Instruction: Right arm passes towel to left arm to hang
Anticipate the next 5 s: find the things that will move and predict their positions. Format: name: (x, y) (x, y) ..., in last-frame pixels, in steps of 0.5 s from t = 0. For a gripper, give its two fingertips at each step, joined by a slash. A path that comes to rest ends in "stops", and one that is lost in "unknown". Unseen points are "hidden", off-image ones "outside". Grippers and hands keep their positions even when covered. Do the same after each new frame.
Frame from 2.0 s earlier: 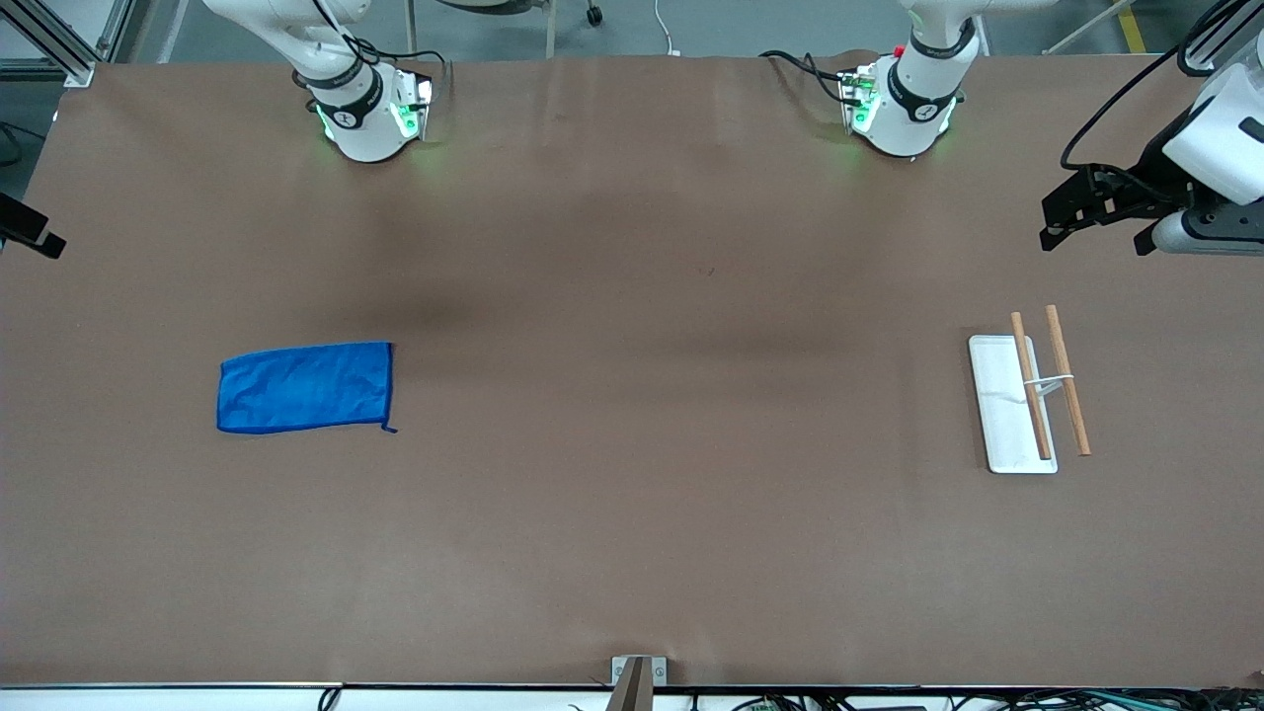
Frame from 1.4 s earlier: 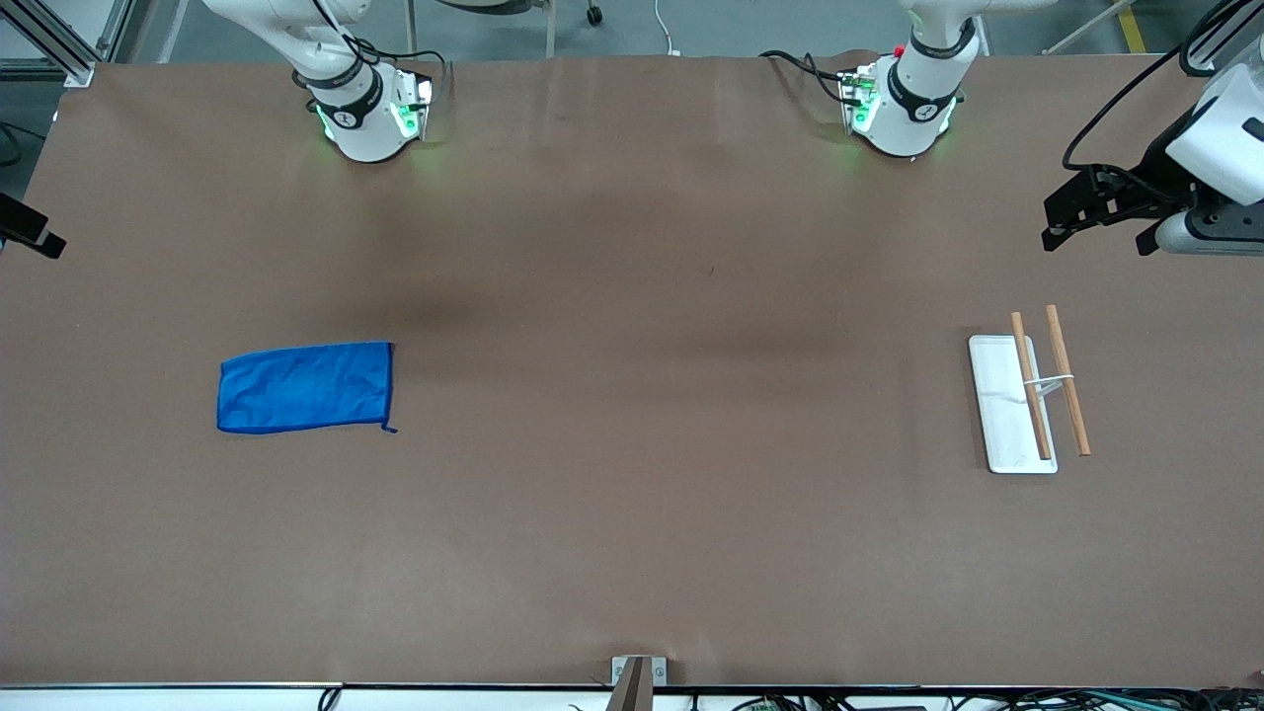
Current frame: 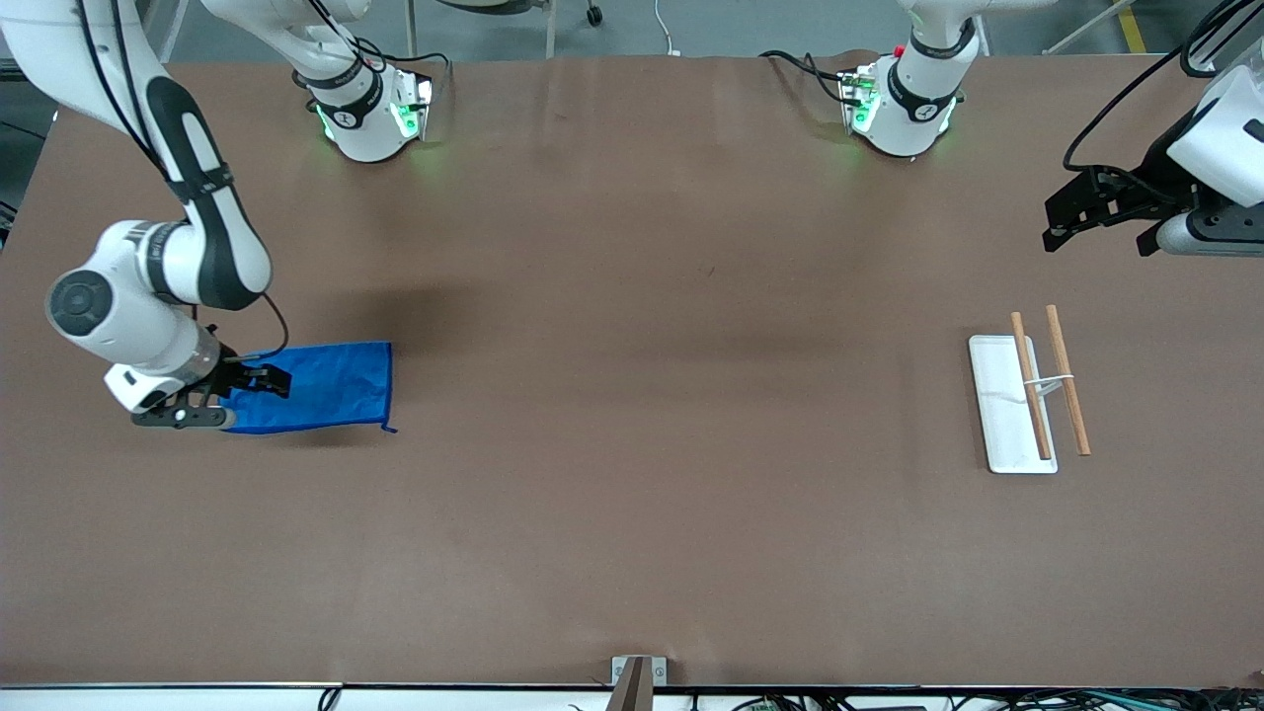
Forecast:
blue towel: (306, 387) (306, 387) (306, 387) (311, 387) (320, 384) (347, 364) (443, 339) (540, 299) (639, 249) (701, 223) (727, 218)
robot's left gripper: (1050, 245)/(1135, 249) (1049, 245)/(1134, 249) (1048, 246)/(1134, 250) (1047, 249)/(1132, 253) (1048, 268)/(1132, 272) (1041, 258)/(1125, 264) (956, 187)/(1013, 219) (868, 162)/(898, 201) (816, 184)/(821, 215) (781, 215)/(773, 237) (773, 222)/(756, 243)
robot's right gripper: (229, 393)/(283, 393) (255, 389)/(305, 389) (269, 383)/(313, 383) (290, 385)/(300, 384) (299, 377)/(302, 377) (323, 350)/(326, 350) (419, 325)/(421, 325) (550, 290)/(552, 289) (660, 226)/(661, 225) (714, 206)/(714, 205) (729, 198)/(729, 197)

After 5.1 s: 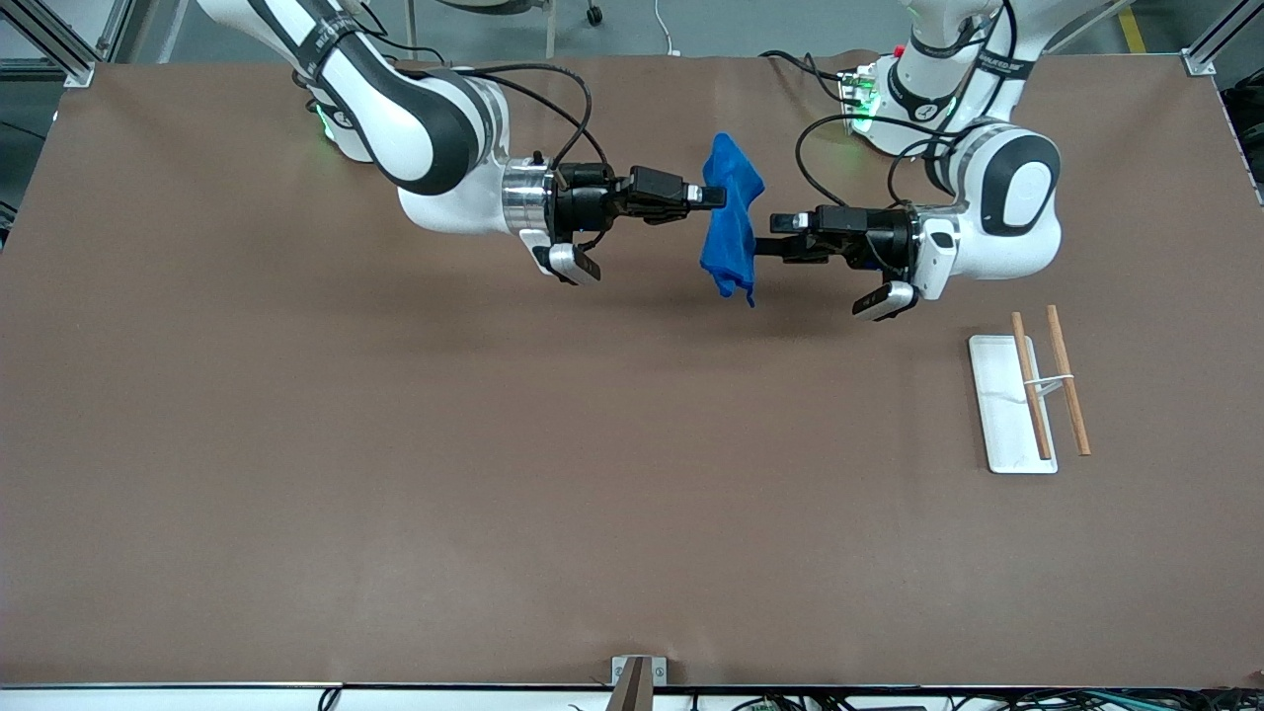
blue towel: (731, 217) (728, 217) (725, 217) (727, 220) (730, 224) (732, 230) (767, 311) (893, 335) (973, 344) (1020, 360) (1066, 375)
robot's left gripper: (771, 225)/(754, 245) (744, 245)/(724, 265) (741, 250)/(722, 269) (742, 257)/(725, 275) (734, 269)/(730, 274) (742, 274)/(742, 275) (783, 281)/(784, 282) (914, 294)/(915, 296) (1033, 335)/(1034, 336) (1109, 357)/(1111, 358) (1165, 375)/(1166, 375)
robot's right gripper: (729, 198)/(729, 197) (730, 198)/(730, 196) (730, 198)/(730, 196) (730, 198)/(730, 196) (730, 197)/(730, 196) (723, 213)/(722, 208) (629, 295)/(633, 270) (486, 369)/(508, 339) (338, 360)/(384, 335) (190, 343)/(252, 343) (30, 250)/(107, 260)

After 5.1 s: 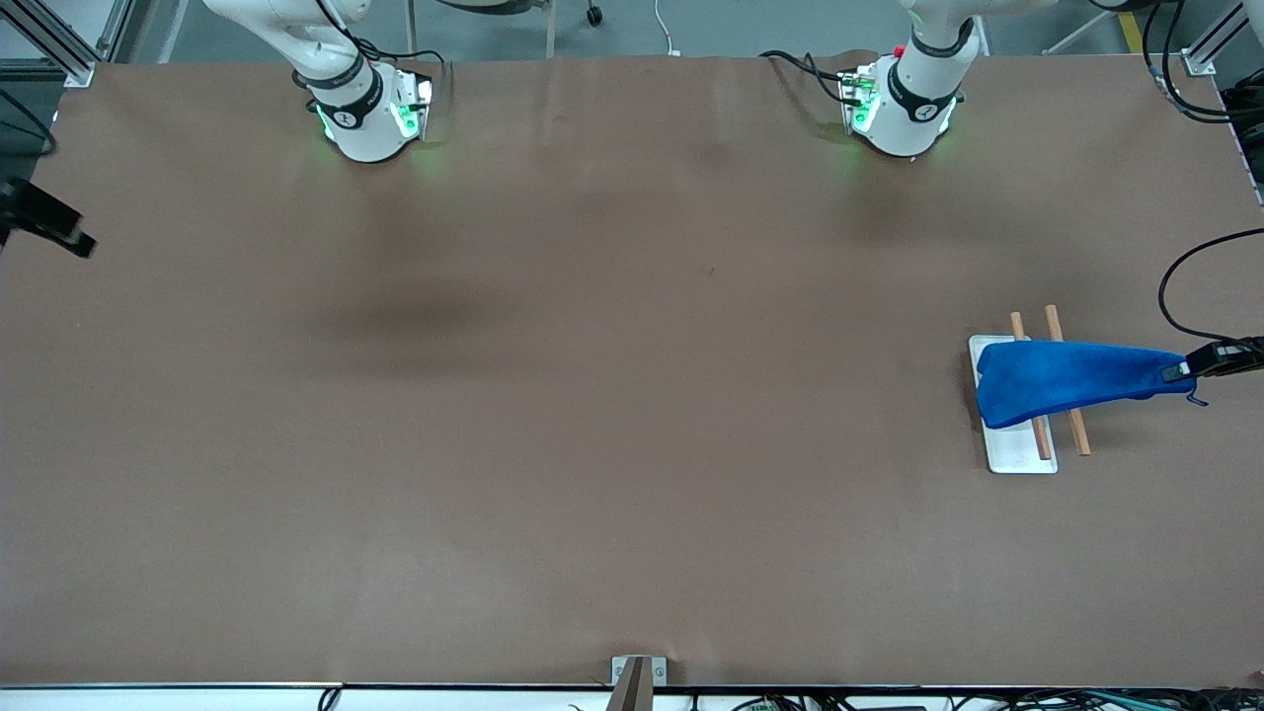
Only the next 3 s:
blue towel: (1072, 377) (1037, 380) stops
robot's left gripper: (1163, 377)/(1165, 377) (1176, 368)/(1199, 370) (1171, 375)/(1230, 384) (1113, 342)/(1185, 351) (1046, 275)/(1129, 285) (1064, 222)/(1154, 231) (1052, 217)/(1139, 226)
robot's right gripper: (10, 239)/(89, 250) outside/(60, 235) stops

